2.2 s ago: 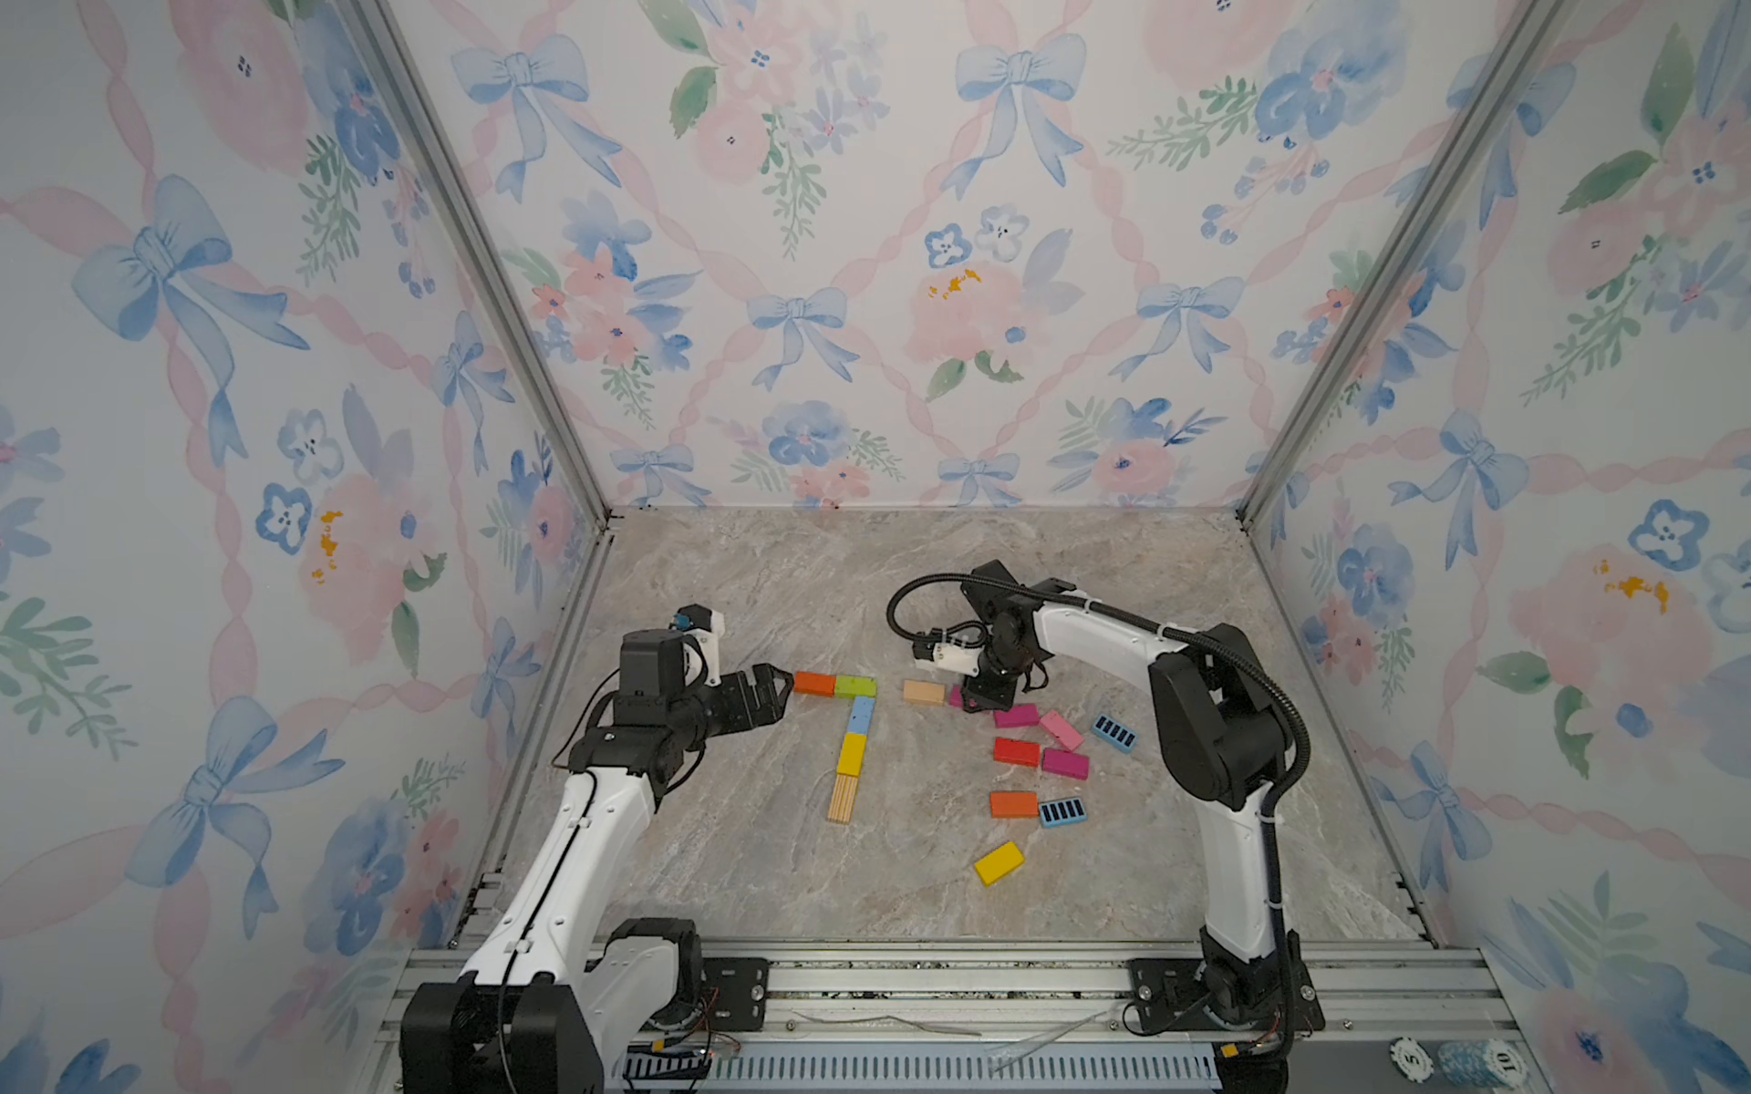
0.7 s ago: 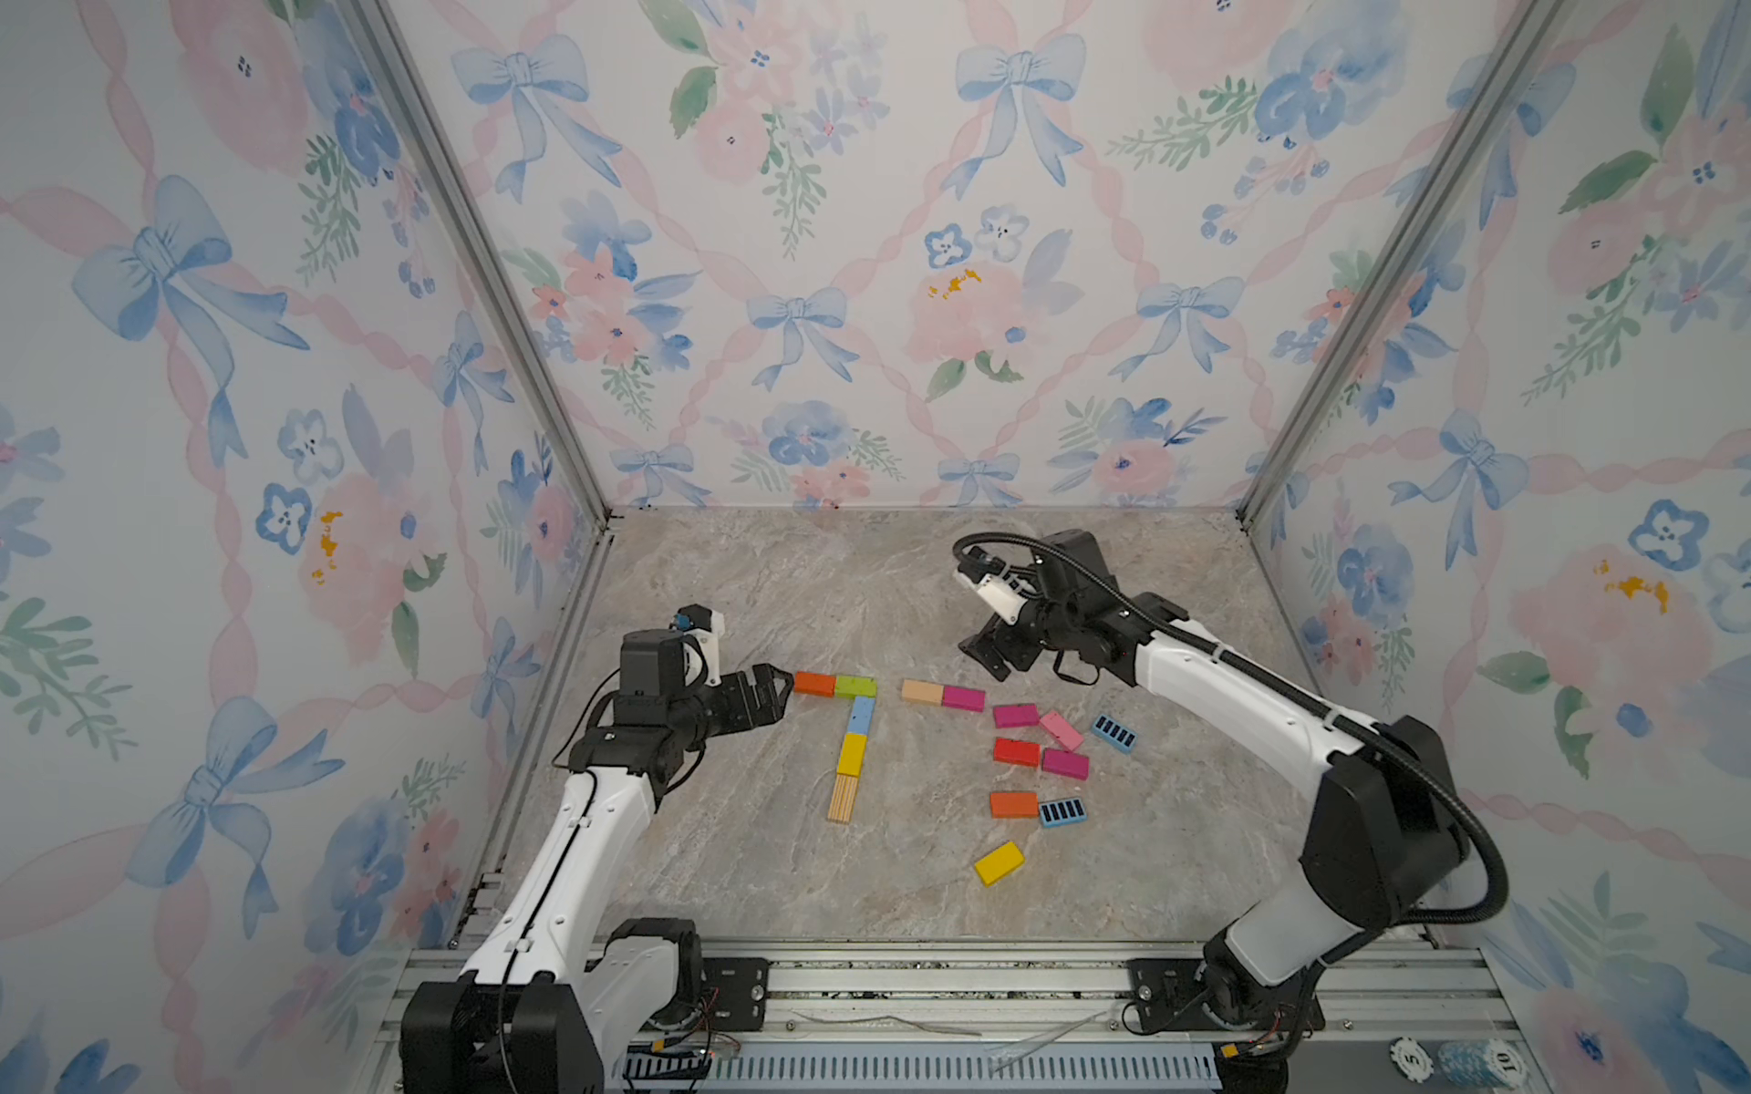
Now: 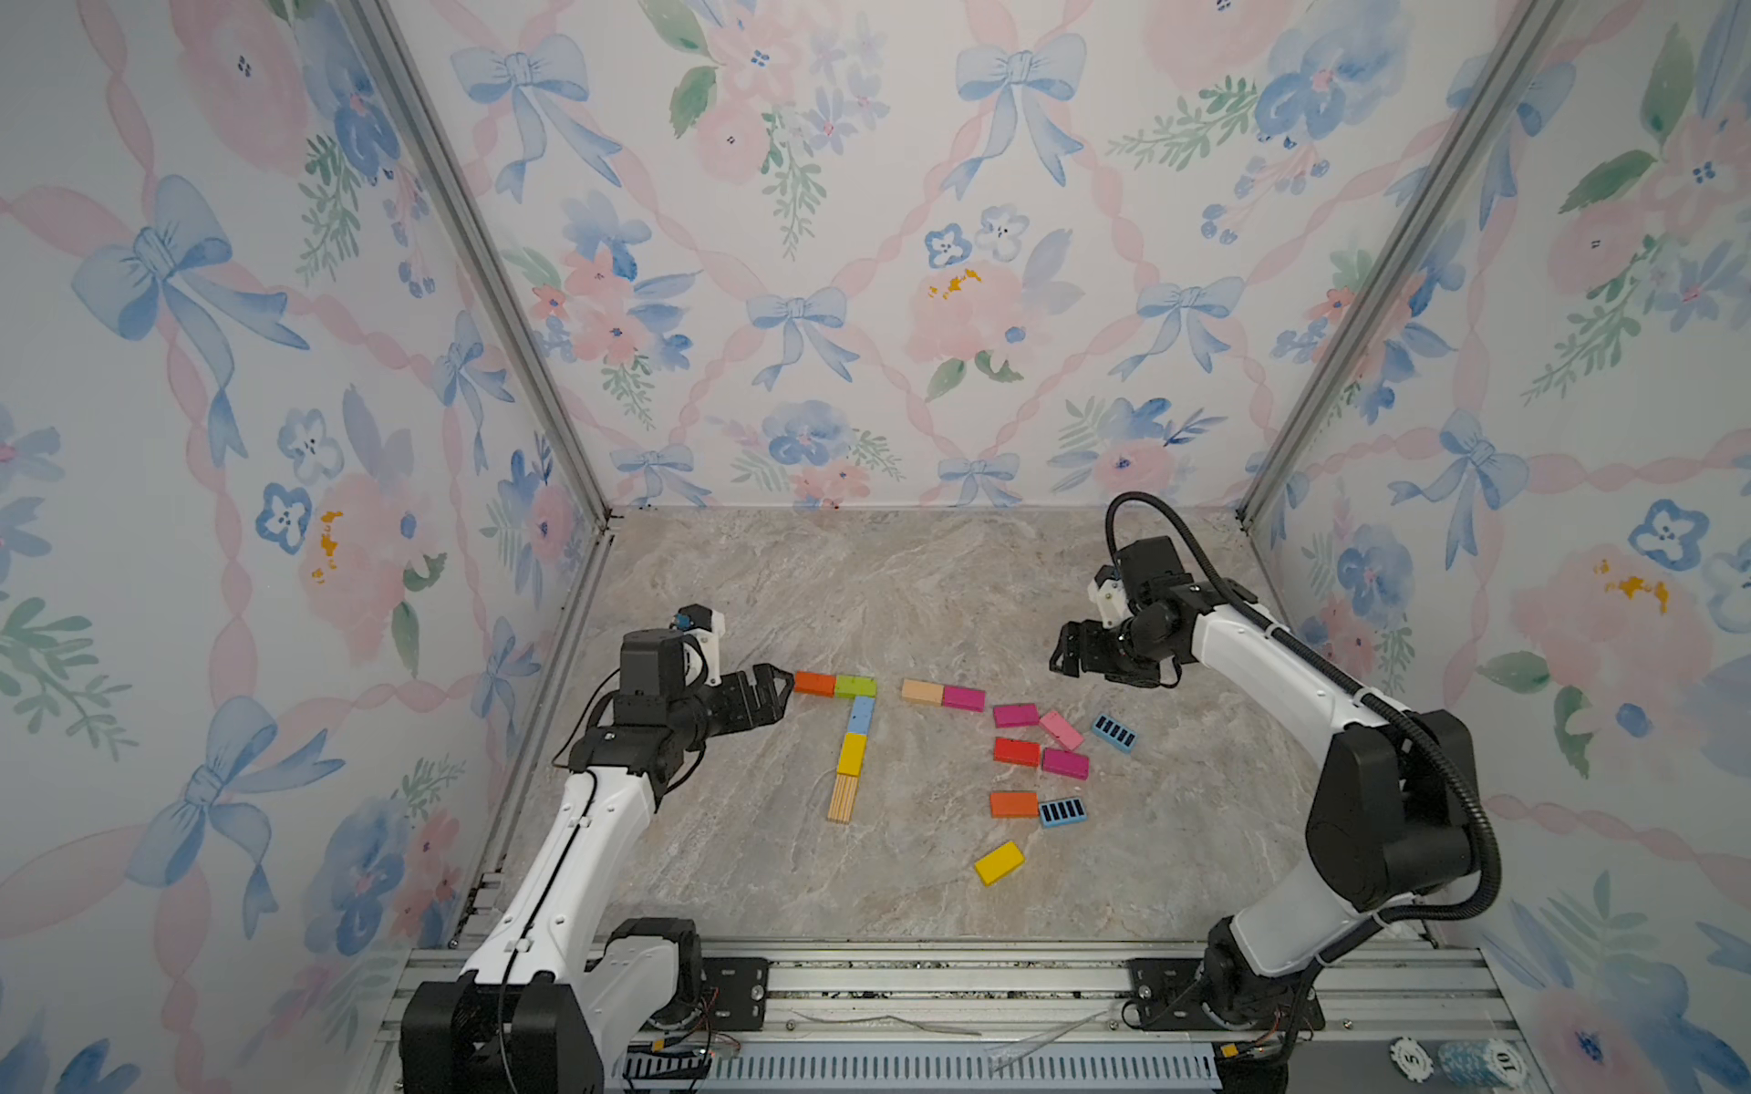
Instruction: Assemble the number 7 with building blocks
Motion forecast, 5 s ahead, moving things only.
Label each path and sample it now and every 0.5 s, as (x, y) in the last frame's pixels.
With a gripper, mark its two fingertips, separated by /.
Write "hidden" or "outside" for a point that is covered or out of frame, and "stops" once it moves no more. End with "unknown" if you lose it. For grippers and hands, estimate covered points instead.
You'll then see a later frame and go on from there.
magenta block: (1015, 717) (1015, 717) (1015, 717) (1015, 717) hidden hidden hidden hidden (977, 755) hidden hidden
robot's left gripper: (734, 692)/(791, 680) (737, 693)/(795, 681) (738, 693)/(795, 681) (738, 693)/(795, 681) (738, 692)/(795, 681) (738, 692)/(795, 681) (739, 692)/(796, 681) (753, 693)/(811, 688) (920, 726)/(971, 753) (952, 750)/(993, 776) (959, 755)/(979, 766)
robot's right gripper: (1052, 662)/(1102, 670) (1004, 706)/(1053, 693) (992, 715)/(1043, 702) (988, 720)/(1031, 709) (995, 714)/(1030, 704) (952, 757)/(972, 724) (963, 768)/(981, 731) (954, 746)/(986, 703) (1122, 642)/(1166, 664) (1114, 652)/(1149, 676) (1111, 650)/(1144, 675)

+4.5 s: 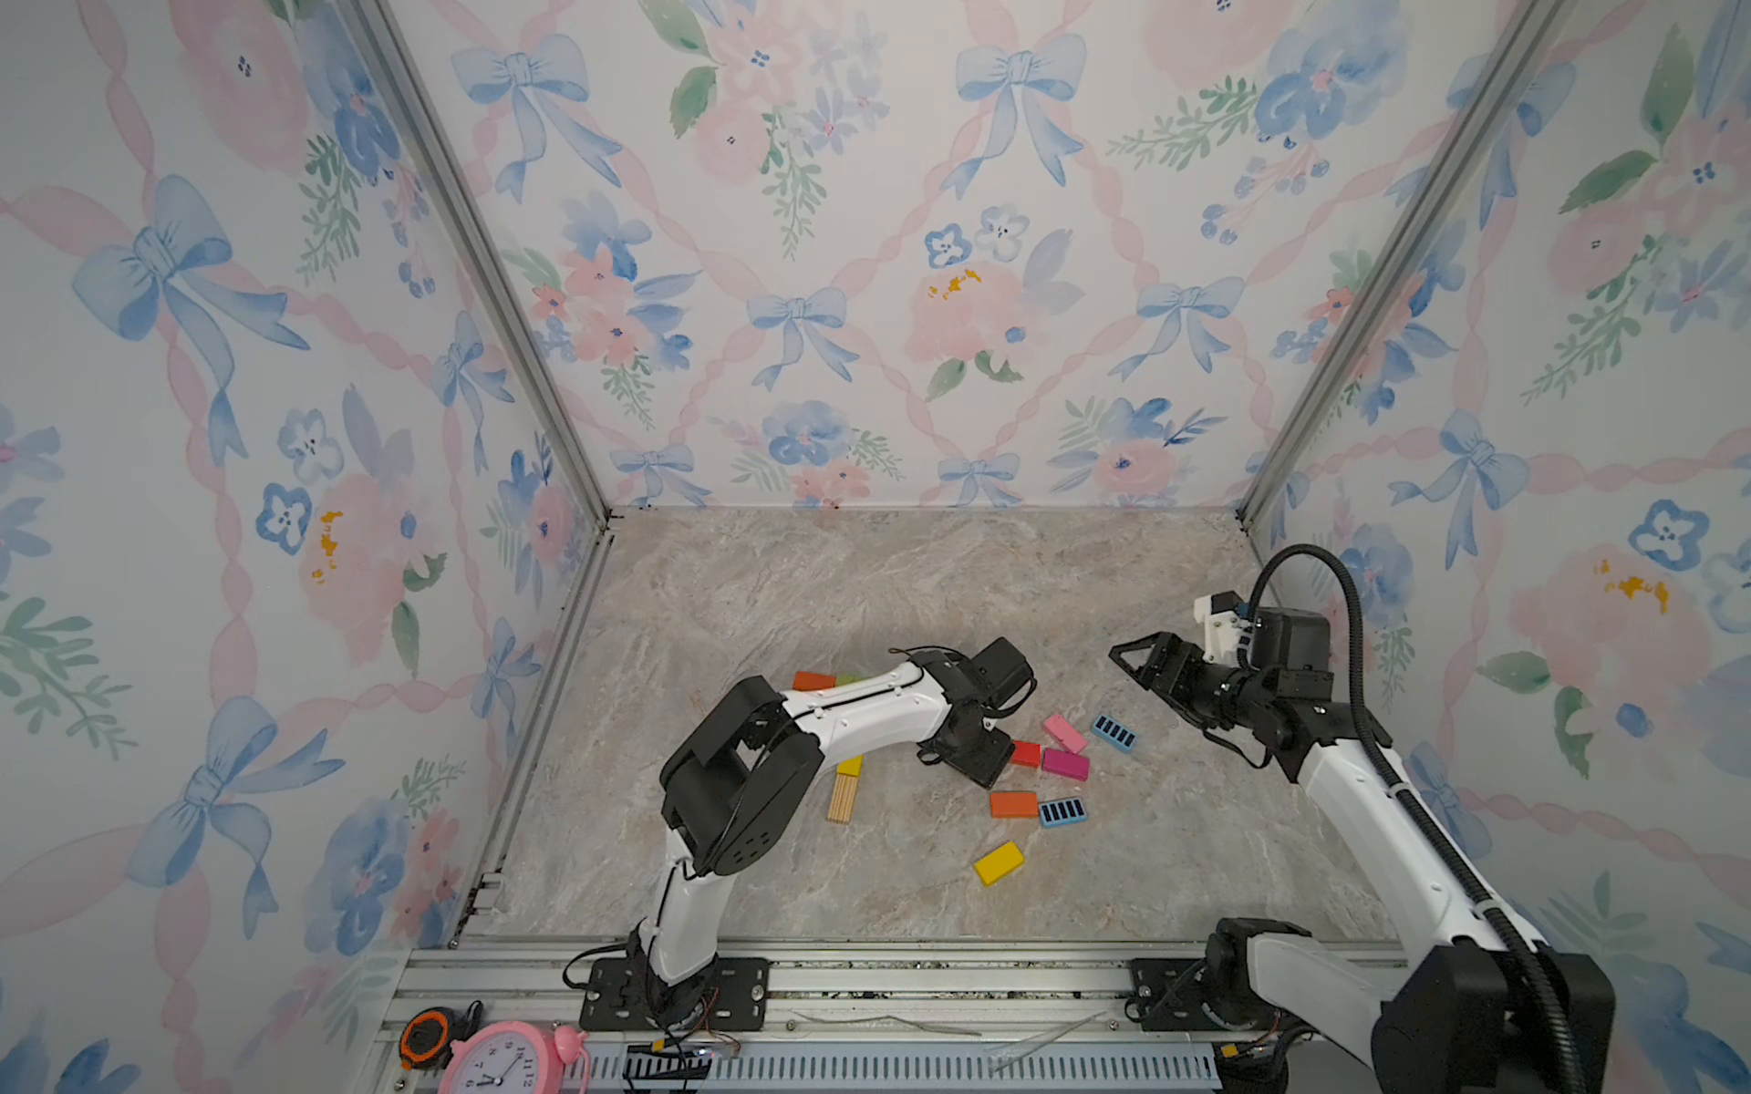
robot's left gripper: (954, 750)/(994, 774) (961, 755)/(977, 765) (955, 750)/(971, 757) (949, 745)/(966, 750) (956, 744)/(974, 748) (961, 744)/(978, 747) (961, 743)/(979, 745) (962, 739)/(979, 741) (953, 738)/(989, 742) stops

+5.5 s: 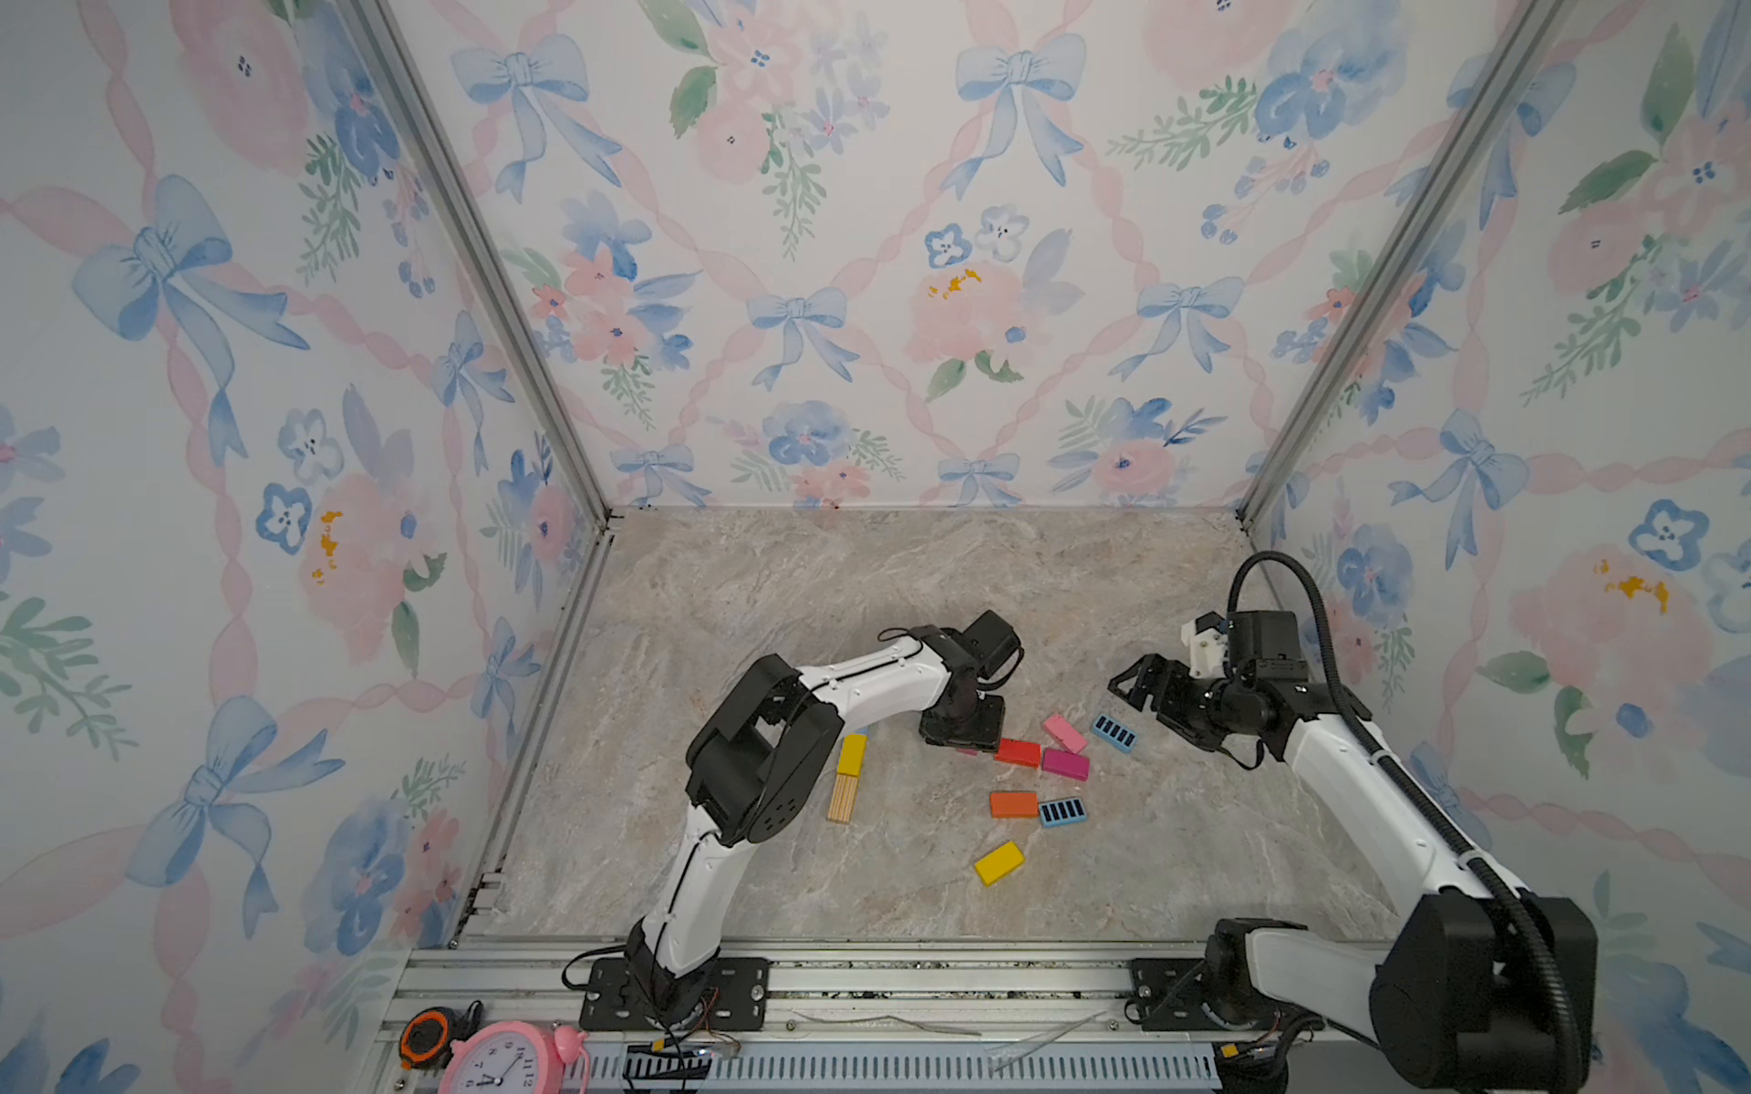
blue striped block: (1113, 733) (1113, 733) (1115, 733) (1116, 704) (1116, 560) (1116, 531) (1116, 531) (1116, 531) (1108, 531) hidden hidden
robot's left gripper: (959, 744)/(995, 748) (958, 712)/(1004, 719) (846, 678)/(892, 675) (809, 697)/(853, 690) (785, 704)/(828, 695) (775, 701)/(821, 694) stops
robot's right gripper: (1112, 683)/(1155, 708) (1097, 708)/(1151, 723) (1092, 723)/(1144, 729) (1096, 723)/(1135, 728) (1102, 716)/(1137, 723) (1125, 602)/(1171, 625) (1134, 530)/(1162, 563) (1144, 481)/(1155, 514) (1116, 478)/(1118, 511) (1044, 532)/(1077, 553) (1044, 524)/(1080, 542)

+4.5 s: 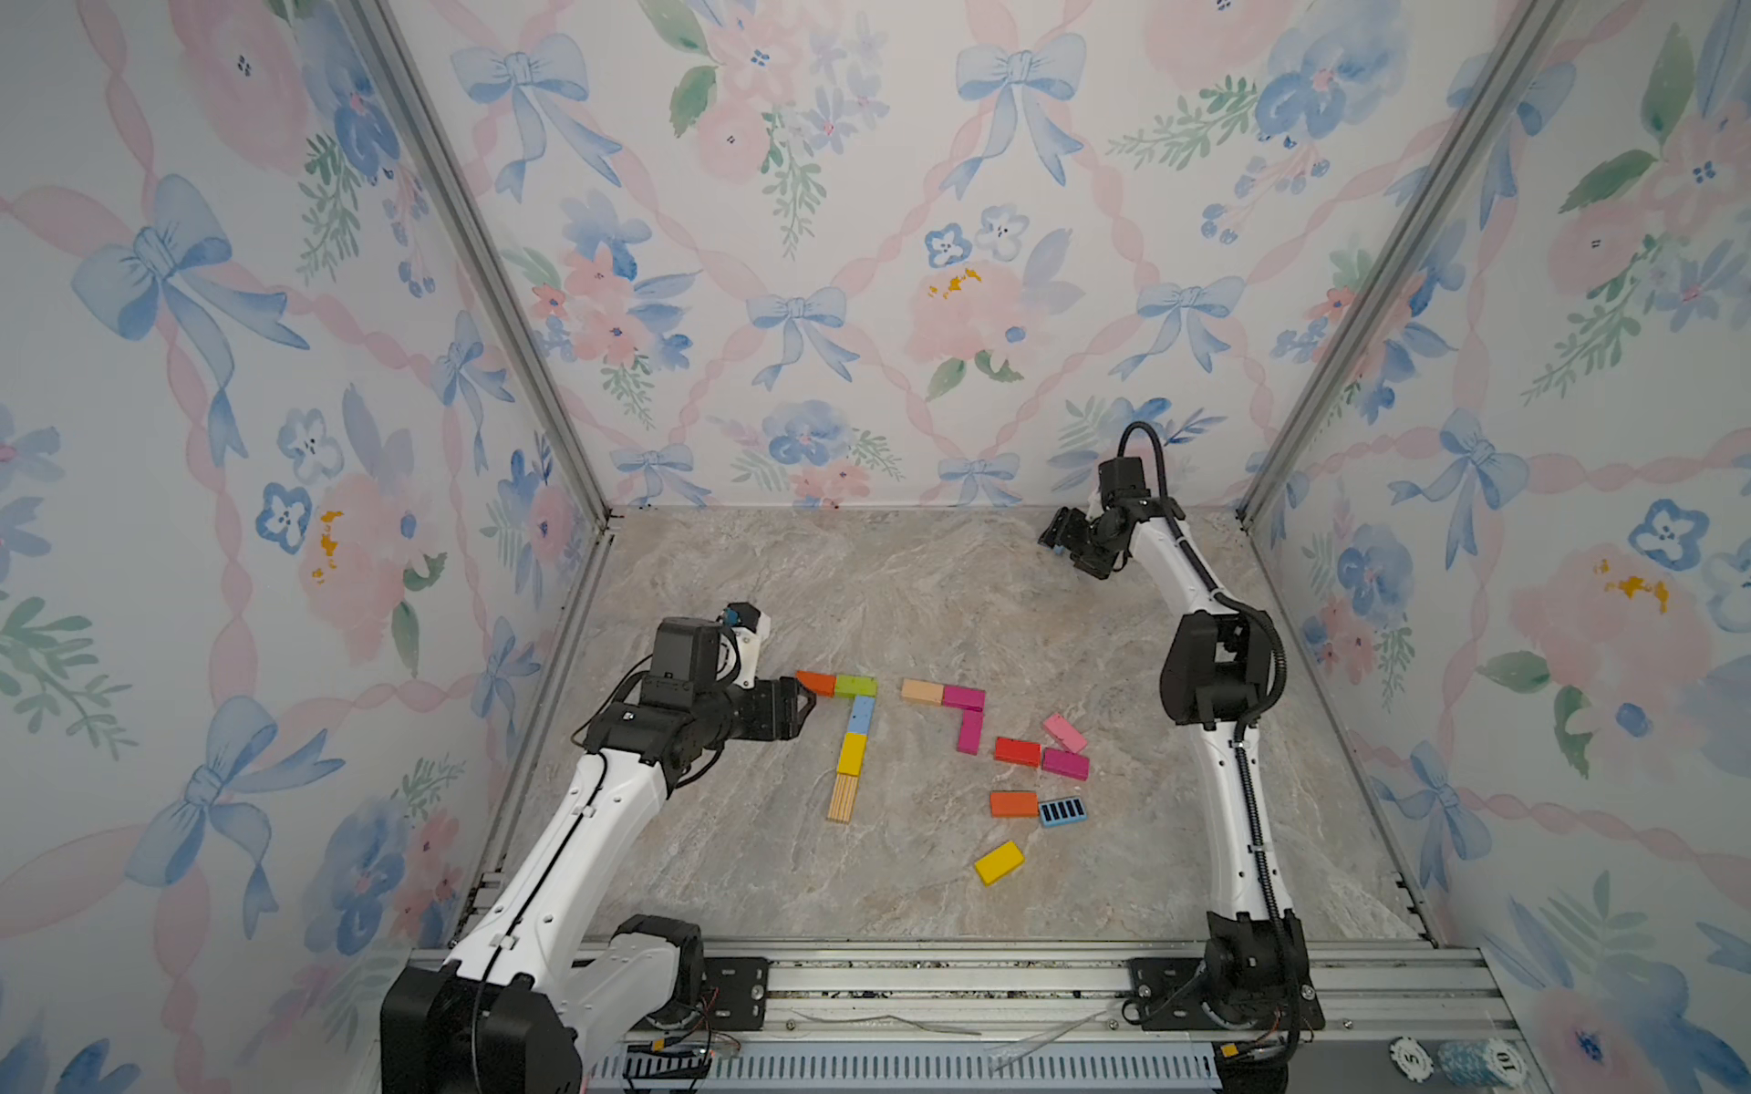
blue striped block: hidden hidden (1064, 539) (1076, 543) (1096, 549) hidden hidden hidden hidden hidden (1010, 760)
robot's left gripper: (767, 699)/(814, 700) (769, 701)/(816, 702) (770, 702)/(816, 703) (769, 702)/(816, 703) (770, 699)/(817, 699) (770, 696)/(818, 697) (770, 696)/(818, 697) (772, 698)/(819, 698) (774, 699)/(820, 699) (810, 718)/(853, 717) (824, 742)/(866, 738)
robot's right gripper: (1044, 532)/(1077, 553) (1044, 524)/(1080, 542) (1021, 477)/(1057, 494) (1039, 495)/(1065, 519) (1067, 546)/(1096, 571) (1099, 550)/(1136, 564) (1094, 546)/(1126, 557) (1101, 546)/(1122, 556) (1106, 560)/(1119, 566) (1057, 672)/(1074, 675) (985, 805)/(1003, 806)

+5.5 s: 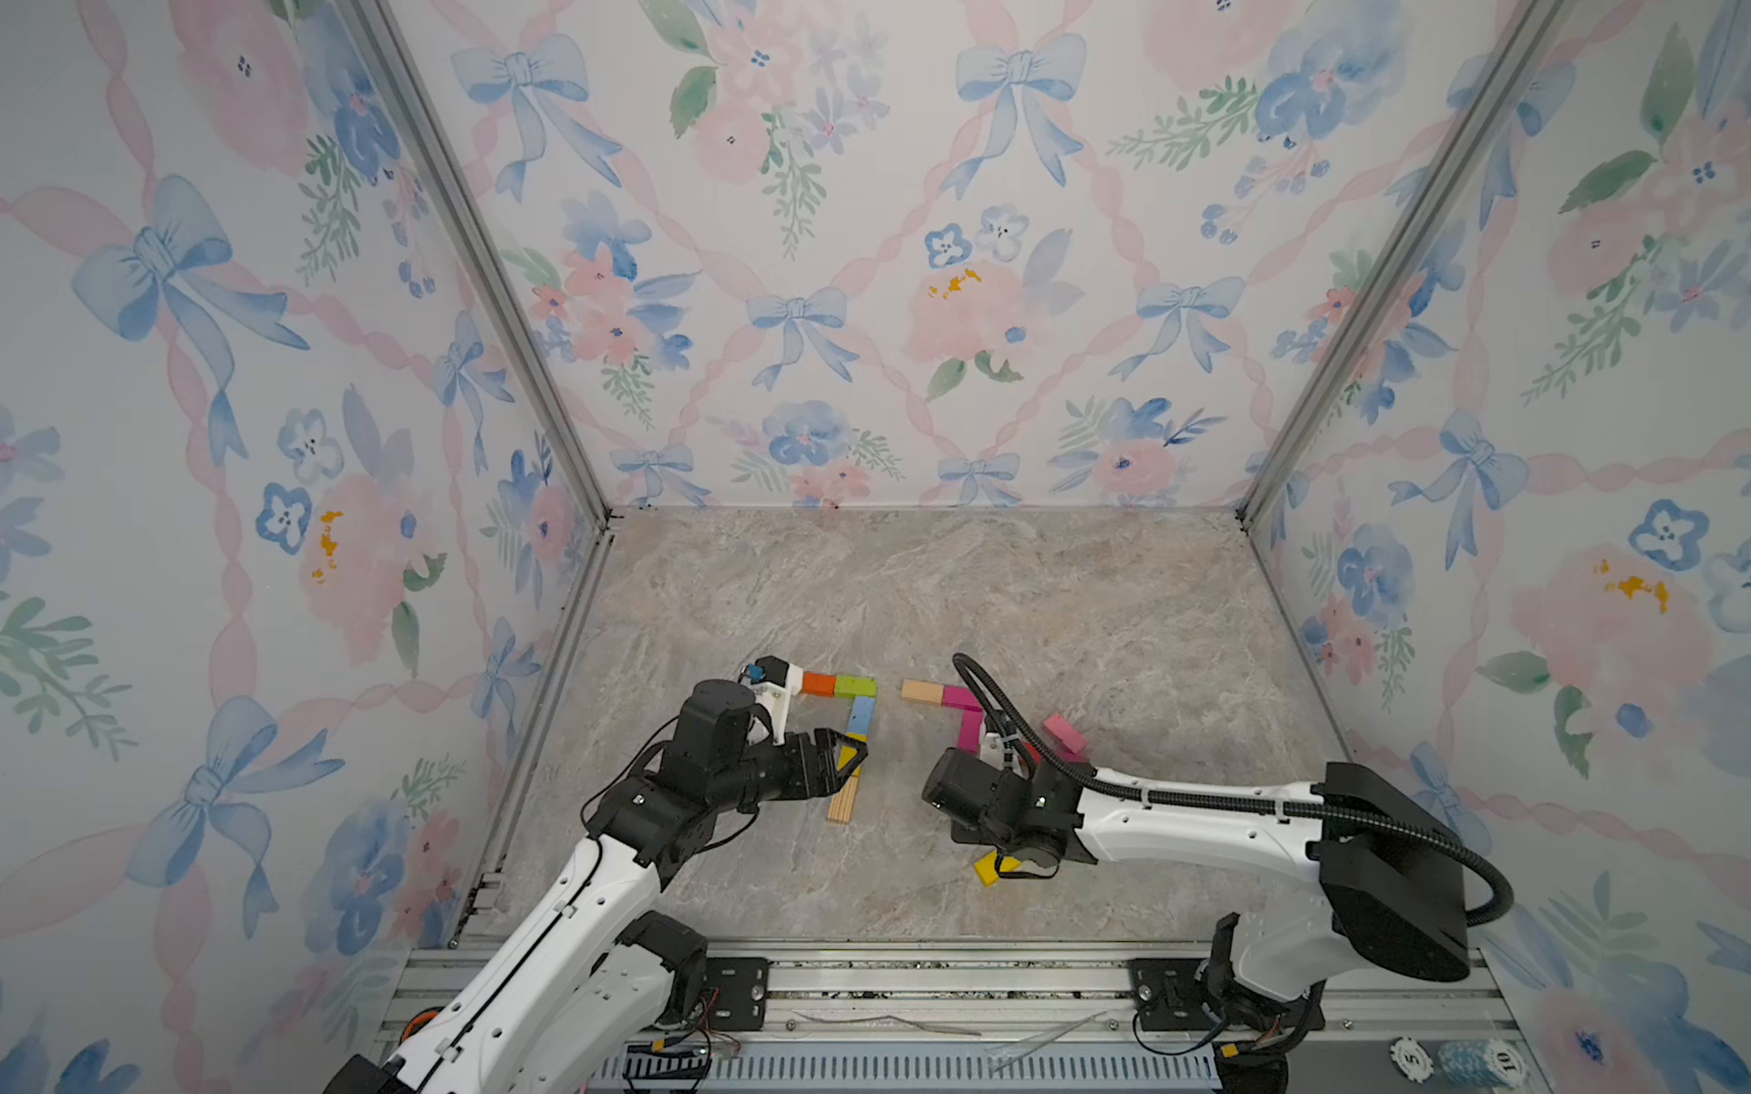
robot's left gripper: (823, 754)/(865, 750) (824, 760)/(866, 755) (897, 802)/(949, 814) (948, 800)/(993, 813) (949, 800)/(986, 812) (952, 796)/(971, 802) (942, 784)/(960, 789) (951, 783)/(970, 789) stops
robot's right gripper: (964, 803)/(984, 805) (940, 798)/(972, 803) (1061, 690)/(1095, 714) (1098, 717)/(1129, 741) stops

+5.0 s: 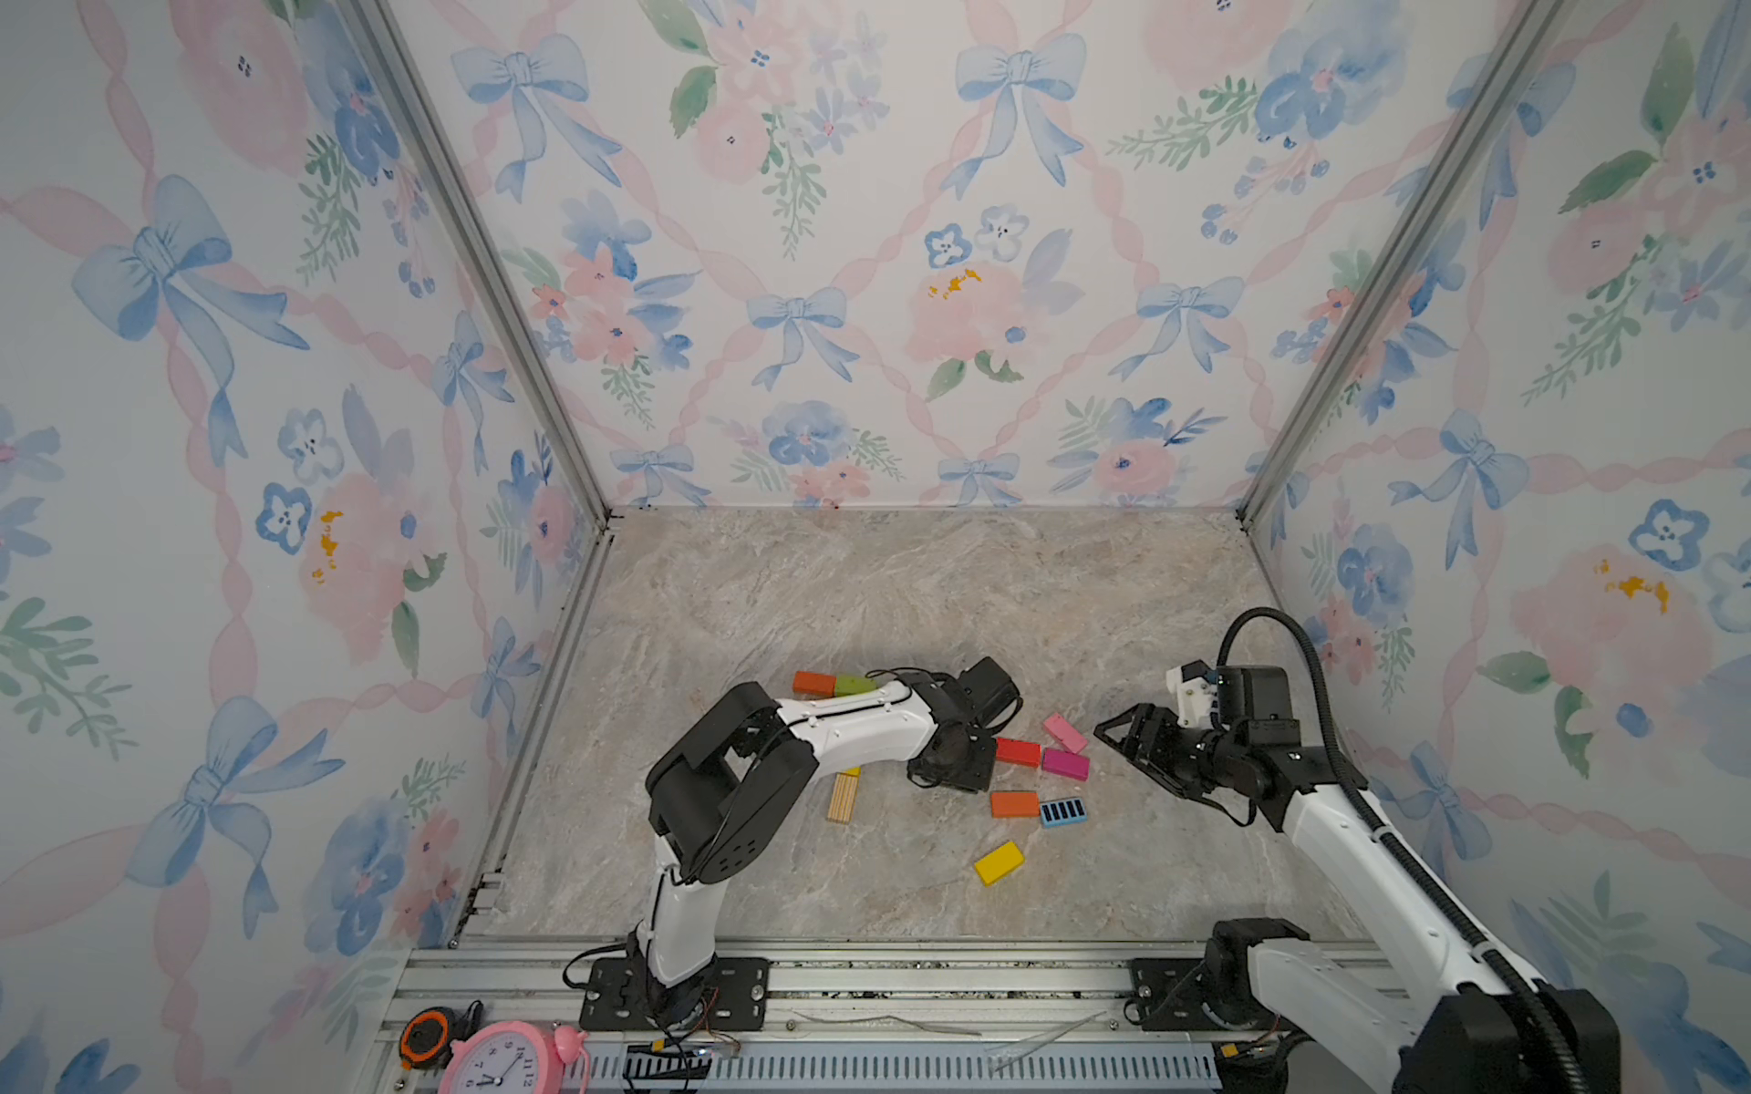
robot's left gripper: (956, 776)/(974, 780) (956, 774)/(974, 778) (948, 770)/(987, 778) (940, 755)/(986, 764) (942, 761)/(987, 776) (944, 759)/(980, 772) (944, 759)/(978, 771) (938, 752)/(983, 770) (956, 722)/(1008, 753) (1002, 772)/(1046, 815) (1064, 795)/(1097, 836)
robot's right gripper: (1099, 728)/(1128, 750) (1099, 729)/(1128, 751) (1098, 729)/(1129, 752) (1102, 733)/(1134, 756) (1104, 732)/(1135, 755) (1101, 737)/(1132, 760) (1101, 737)/(1132, 760) (1100, 736)/(1131, 760) (1105, 698)/(1143, 722) (1134, 698)/(1172, 729) (1138, 708)/(1173, 737)

